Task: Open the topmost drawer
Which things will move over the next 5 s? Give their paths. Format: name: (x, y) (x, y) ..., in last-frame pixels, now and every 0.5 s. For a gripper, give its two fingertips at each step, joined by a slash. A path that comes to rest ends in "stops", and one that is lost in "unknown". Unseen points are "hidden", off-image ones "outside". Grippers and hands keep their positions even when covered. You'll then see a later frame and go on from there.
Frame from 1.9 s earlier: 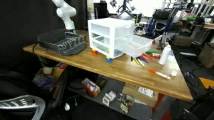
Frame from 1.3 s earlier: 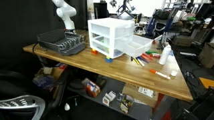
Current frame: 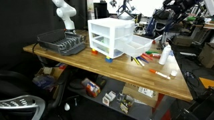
gripper: (166, 25)/(158, 15) (155, 19)/(151, 5) (154, 19)/(151, 4) (144, 23)/(144, 8) (130, 34)/(129, 21) (129, 34)/(126, 23) (130, 33)/(126, 24) (128, 28)/(126, 23) (128, 27)/(127, 24) (129, 27)/(128, 25) (132, 27)/(132, 25)

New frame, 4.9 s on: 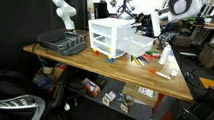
translucent plastic drawer: (114, 29) (116, 30) (116, 30) (118, 30) (119, 31) (120, 31) (121, 32) (123, 32) (124, 33) (125, 33) (125, 34)
white plastic drawer unit: (112, 37) (114, 38) (113, 39) (114, 38) (114, 39) (114, 39) (114, 39) (115, 39) stops
translucent plastic drawer: (133, 44) (137, 46) (135, 48) (136, 50) (135, 49) (135, 49) (136, 49) (136, 49) (136, 50) stops
gripper: (132, 27)/(131, 25) (135, 29)/(134, 26) (134, 31)/(134, 28) (137, 33)/(137, 30) (139, 33)/(138, 30) (140, 33)/(139, 30) (142, 32)/(141, 30) (144, 33)/(143, 30) (146, 34)/(145, 31) (146, 33)/(145, 31) (147, 35)/(146, 32)

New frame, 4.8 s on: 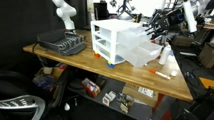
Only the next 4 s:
translucent plastic drawer: (125, 34) (126, 34) (127, 35) (129, 35) (131, 36) (132, 36) stops
gripper: (147, 35)/(146, 32) (148, 36)/(146, 33) (149, 36)/(148, 33) (151, 37)/(150, 34) (153, 38)/(152, 35) (157, 39)/(156, 35) (160, 35)/(157, 25) (170, 23)/(170, 4) (196, 14)/outside

